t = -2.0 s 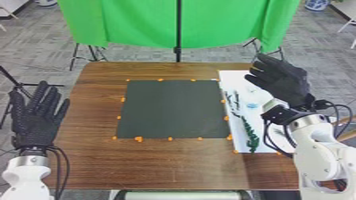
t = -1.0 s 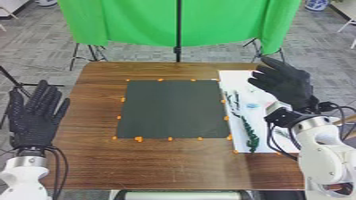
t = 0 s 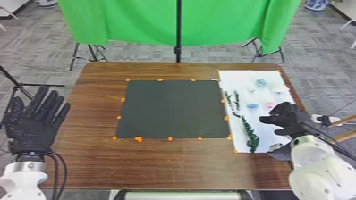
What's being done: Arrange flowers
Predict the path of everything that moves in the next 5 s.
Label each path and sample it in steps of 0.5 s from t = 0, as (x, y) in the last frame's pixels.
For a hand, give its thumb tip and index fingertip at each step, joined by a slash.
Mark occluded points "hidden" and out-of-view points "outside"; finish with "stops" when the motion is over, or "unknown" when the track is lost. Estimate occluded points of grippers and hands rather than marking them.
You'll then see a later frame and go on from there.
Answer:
green leafy sprig: (250, 135) (250, 135) (251, 136) (250, 140) (218, 109) (162, 114) (142, 122) stops
left hand: (17, 98)/(45, 86) (19, 98)/(47, 87) (21, 98)/(49, 87) (21, 98)/(49, 87) (19, 99)/(47, 87) (24, 100)/(52, 89) (37, 90)/(62, 80) (43, 90)/(67, 81) (42, 90)/(67, 81) (34, 93)/(60, 83) (24, 100)/(51, 88)
right hand: (275, 132)/(260, 119) (251, 151)/(240, 137) (250, 148)/(250, 136) (244, 148)/(247, 135) (215, 118)/(213, 102) (160, 117)/(156, 104) (139, 122)/(136, 107) (136, 126)/(134, 109) (136, 126)/(135, 108) (147, 116)/(146, 101) (219, 82)/(209, 76)

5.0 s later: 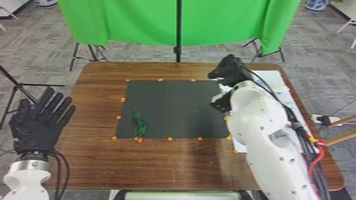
olive branched sprig with buds: hidden (293, 136) (293, 136) (293, 137) (284, 131) (251, 109) (207, 100) (175, 110) (171, 117) (169, 120) (169, 121)
left hand: (24, 100)/(51, 88) (21, 101)/(47, 89) (20, 101)/(46, 89) (20, 101)/(46, 91) (21, 102)/(46, 92) (26, 102)/(51, 92) (38, 100)/(62, 91) (52, 96)/(75, 88) (63, 93)/(84, 87) (60, 94)/(82, 88) (51, 97)/(73, 89)
right hand: (219, 82)/(209, 76) (297, 111)/(291, 103) (309, 134)/(301, 128) (303, 141)/(296, 136) (291, 134)/(286, 127) (252, 113)/(247, 104) (209, 103)/(205, 96) (178, 114)/(175, 107) (172, 122)/(169, 114) (168, 124)/(166, 116) (168, 120)/(166, 110)

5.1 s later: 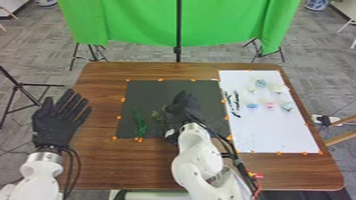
dark forked sprig: (233, 104) (233, 104) (233, 104) (233, 104) (229, 104) (224, 104) (211, 110) (198, 116) (191, 118) (192, 118) (194, 121)
left hand: (48, 98)/(71, 89) (43, 102)/(67, 94) (44, 103)/(67, 94) (46, 102)/(68, 93) (47, 103)/(70, 95) (51, 106)/(73, 98) (56, 103)/(77, 96) (60, 101)/(82, 95) (63, 101)/(84, 94) (62, 102)/(84, 95) (60, 103)/(81, 95)
right hand: (169, 118)/(166, 109) (227, 96)/(228, 86) (235, 99)/(236, 90) (231, 108)/(230, 101) (226, 108)/(225, 96) (226, 108)/(229, 98) (215, 114)/(216, 104) (203, 119)/(203, 109) (197, 122)/(195, 113) (198, 121)/(196, 113) (202, 124)/(200, 116)

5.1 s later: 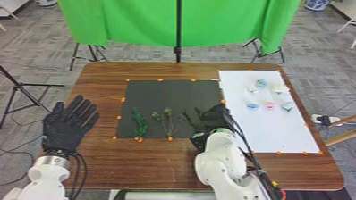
blue flower: (253, 106) (253, 106) hidden hidden (234, 87) hidden hidden hidden hidden hidden (133, 124)
left hand: (60, 103)/(81, 96) (59, 101)/(80, 94) (59, 101)/(80, 94) (59, 102)/(80, 95) (58, 102)/(79, 95) (58, 101)/(78, 94) (57, 99)/(78, 93) (57, 98)/(78, 92) (57, 97)/(78, 91) (57, 96)/(78, 90) (55, 98)/(76, 91)
right hand: (203, 124)/(200, 117) (216, 108)/(219, 97) (231, 113)/(233, 103) (246, 118)/(248, 109) (235, 109)/(237, 96) (200, 109)/(200, 93) (150, 115)/(144, 98) (128, 120)/(121, 103) (127, 122)/(121, 106) (126, 122)/(121, 105) (141, 105)/(134, 88)

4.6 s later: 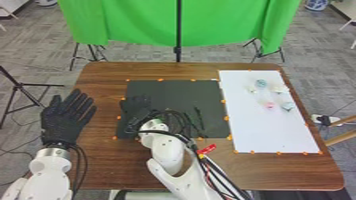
pink flower: (269, 106) (269, 106) hidden hidden (271, 106) (253, 89) (219, 90) (182, 96) (145, 102) (138, 105) (139, 106)
left hand: (57, 96)/(78, 89) (54, 99)/(76, 92) (49, 103)/(71, 95) (50, 105)/(72, 97) (50, 107)/(71, 99) (49, 108)/(70, 100) (52, 105)/(73, 97) (55, 102)/(76, 94) (58, 98)/(79, 91) (60, 96)/(81, 89) (60, 95)/(81, 88)
right hand: (126, 122)/(121, 104) (145, 101)/(137, 84) (238, 95)/(234, 87) (268, 106)/(264, 99) (269, 116)/(270, 107) (253, 105)/(252, 91) (220, 104)/(217, 89) (183, 105)/(178, 90) (146, 105)/(139, 91) (139, 107)/(131, 93) (141, 108)/(133, 94)

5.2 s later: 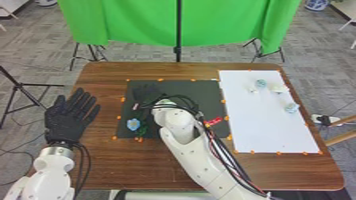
left hand: (61, 96)/(81, 89) (61, 98)/(82, 92) (53, 101)/(75, 94) (48, 104)/(70, 97) (46, 106)/(68, 99) (45, 107)/(67, 100) (45, 108)/(67, 100) (49, 106)/(71, 99) (53, 104)/(75, 97) (57, 102)/(78, 96) (57, 100)/(77, 93)
right hand: (141, 109)/(133, 94) (142, 108)/(136, 93) (208, 94)/(206, 83) (250, 96)/(250, 88) (277, 109)/(276, 102) (285, 113)/(286, 106) (280, 111)/(283, 103) (239, 110)/(242, 101) (198, 110)/(201, 98) (157, 110)/(160, 96) (154, 110)/(156, 94)

